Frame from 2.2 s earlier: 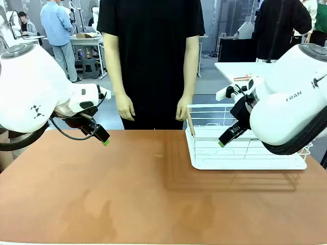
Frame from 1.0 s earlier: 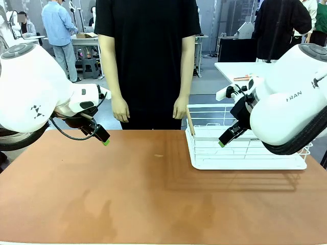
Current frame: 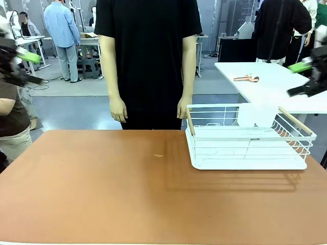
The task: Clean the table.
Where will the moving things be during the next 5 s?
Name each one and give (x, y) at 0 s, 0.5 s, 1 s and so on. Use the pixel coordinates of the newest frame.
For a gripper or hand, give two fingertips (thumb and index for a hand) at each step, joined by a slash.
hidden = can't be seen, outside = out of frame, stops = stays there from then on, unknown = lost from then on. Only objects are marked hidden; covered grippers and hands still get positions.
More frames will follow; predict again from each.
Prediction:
pink lint roller: (247, 78) (247, 78) (247, 78) (247, 78) (247, 78) (247, 78) (249, 76) (216, 78) (202, 79) (217, 79) (231, 79)
hand on the left: (127, 117)/(125, 122) (125, 117)/(123, 122) (124, 118)/(122, 123) (127, 123)/(125, 127) (136, 125)/(134, 129) (169, 114)/(166, 118) (180, 109)/(177, 113) (174, 93)/(171, 98) (162, 90)/(161, 96) (146, 104)/(144, 109) (130, 118)/(128, 122)
hand on the right: (178, 116)/(180, 119) (178, 116)/(180, 119) (177, 115)/(180, 119) (179, 107)/(182, 110) (184, 98)/(187, 101) (204, 88)/(208, 89) (234, 75)/(240, 74) (210, 76)/(216, 76) (201, 76)/(207, 79) (218, 76)/(223, 80) (236, 75)/(240, 81)
robot's left gripper: (44, 68)/(48, 87) outside outside stops
robot's right gripper: (285, 95)/(287, 74) outside outside stops

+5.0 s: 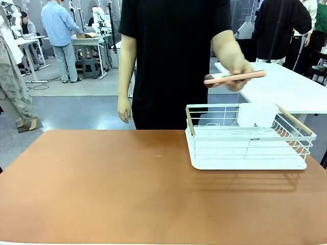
pink lint roller: (231, 79) (252, 85) (250, 81) (241, 80) (244, 80) (246, 81) (246, 84) (247, 87) (248, 83) stops
hand on the left: (130, 118)/(128, 122) (137, 117)/(136, 123) (135, 119)/(134, 125) (126, 119)/(124, 125) (121, 119)/(119, 125) (121, 120)/(119, 125) (121, 120)/(119, 126) (121, 120)/(119, 126) (121, 121)/(119, 126) (121, 121)/(119, 127) (123, 123)/(122, 128)
hand on the right: (236, 75)/(240, 81) (254, 79)/(254, 87) (252, 76)/(250, 84) (244, 74)/(242, 83) (247, 74)/(245, 83) (249, 75)/(247, 84) (250, 77)/(248, 86) (250, 79)/(248, 89) (249, 77)/(248, 89) (247, 76)/(250, 90) (206, 102)/(209, 110)
robot's right gripper: outside outside outside outside/(325, 42) (294, 87)/(283, 56) (276, 88)/(266, 58) (265, 91)/(257, 63) (257, 88)/(253, 74) (255, 80)/(255, 80) (258, 81)/(257, 74) (257, 82)/(255, 76)

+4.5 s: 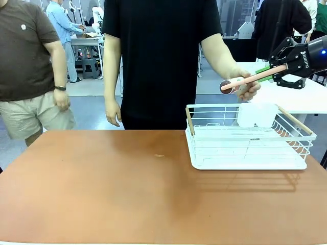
white wire dish rack: (249, 137) (249, 137) (249, 137) (249, 137) (249, 136) (232, 120) (194, 104) (165, 95) (149, 87) (144, 81) (152, 80)
pink lint roller: (249, 80) (248, 81) (248, 82) (248, 82) (248, 82) (248, 82) (248, 82) (249, 82) (256, 88) (262, 104) (247, 121)
hand on the left: (121, 121)/(119, 127) (123, 123)/(122, 128) (135, 123)/(133, 128) (168, 122)/(166, 133) (188, 122)/(185, 137) (178, 110)/(174, 126) (145, 97)/(144, 111) (121, 87)/(122, 98) (112, 79)/(114, 89) (110, 76)/(112, 86) (119, 74)/(120, 85)
hand on the right: (247, 76)/(250, 90) (206, 102)/(209, 110) (206, 116)/(209, 121) (257, 116)/(263, 126) (283, 115)/(289, 129) (262, 101)/(268, 114) (228, 90)/(232, 102) (203, 85)/(203, 97) (187, 80)/(186, 91) (181, 77)/(181, 88) (189, 77)/(189, 89)
robot's right gripper: (258, 81)/(257, 74) (257, 82)/(255, 76) (257, 82)/(255, 76) (257, 82)/(255, 76) (257, 82)/(255, 76) (257, 82)/(255, 76) (257, 82)/(255, 76) (257, 82)/(255, 76) (274, 79)/(270, 74) (265, 100)/(261, 98) (253, 114)/(249, 112)

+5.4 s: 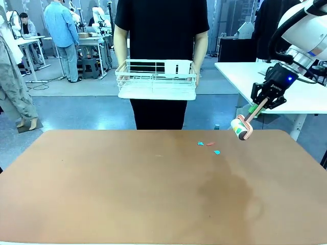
white wire dish rack: (156, 80) (157, 81) (157, 80) (156, 80) (155, 80) (155, 81) (155, 81) (154, 82) (152, 84) (151, 86) (154, 91)
pink lint roller: (247, 121) (242, 132) (244, 137) (242, 138) (224, 139) (186, 141) (203, 134) (257, 115) (274, 113) (282, 115) (288, 116)
blue paper scrap: (217, 152) (217, 152) (217, 152) (217, 152) (206, 150) (178, 146) hidden hidden hidden hidden hidden
red paper scrap: (210, 144) (210, 144) (210, 144) (210, 144) (201, 143) (177, 140) hidden hidden hidden hidden hidden
hand on the left: (124, 73)/(125, 84) (125, 74)/(126, 85) (124, 74)/(125, 84) (123, 74)/(124, 84) (122, 74)/(123, 84) (122, 74)/(123, 85) (122, 75)/(123, 85) (121, 75)/(121, 86) (118, 76)/(118, 88) (116, 78)/(116, 89) (117, 82)/(117, 93)
hand on the right: (194, 76)/(194, 87) (195, 77)/(195, 88) (195, 76)/(195, 87) (195, 76)/(194, 87) (194, 76)/(194, 88) (194, 77)/(193, 88) (194, 77)/(193, 89) (192, 78)/(192, 89) (191, 79)/(190, 90) (189, 81)/(189, 92) (192, 85)/(193, 95)
robot's right gripper: (255, 115)/(251, 112) (249, 125)/(245, 123) (253, 130)/(249, 127) (253, 133)/(250, 130) (236, 135)/(233, 132) (189, 139)/(186, 136) (197, 138)/(194, 135) (260, 105)/(255, 103) (298, 107)/(292, 106) stops

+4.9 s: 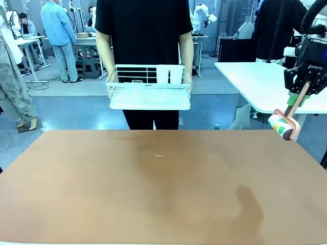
white wire dish rack: (149, 88) (173, 103) (191, 122) (170, 137) (166, 140) stops
pink lint roller: (288, 116) (288, 116) (288, 116) (288, 116) (288, 116) (285, 115) (278, 111) (271, 107) (267, 114) (264, 132) (263, 141)
blue paper scrap: hidden hidden hidden hidden hidden hidden hidden (271, 119) (272, 125) (269, 143) (268, 151)
blue paper scrap: hidden hidden hidden hidden hidden hidden hidden (260, 115) (259, 122) (256, 139) (254, 148)
red paper scrap: hidden hidden hidden hidden hidden hidden hidden (275, 116) (276, 122) (273, 140) (271, 149)
hand on the left: (113, 79)/(113, 90) (132, 93)/(129, 104) (139, 111)/(137, 123) (116, 116)/(113, 127) (120, 117)/(118, 124) (134, 112)/(133, 117) (127, 110)/(126, 116) (121, 109)/(120, 114) (128, 109)/(127, 115) (135, 111)/(133, 117) (136, 112)/(135, 118)
hand on the right: (187, 82)/(188, 93) (214, 94)/(217, 105) (236, 111)/(240, 124) (222, 121)/(226, 134) (219, 125)/(221, 133) (206, 114)/(208, 120) (194, 112)/(196, 117) (183, 109)/(185, 114) (182, 108)/(184, 113) (187, 108)/(189, 113) (187, 108)/(189, 113)
robot's right gripper: (297, 106)/(291, 105) (297, 106)/(291, 105) (297, 106)/(291, 105) (297, 106)/(291, 105) (297, 106)/(291, 105) (297, 106)/(291, 105) (296, 105)/(289, 104) (283, 99)/(278, 96) (275, 106)/(273, 102) (271, 129)/(269, 125) (269, 137)/(267, 133)

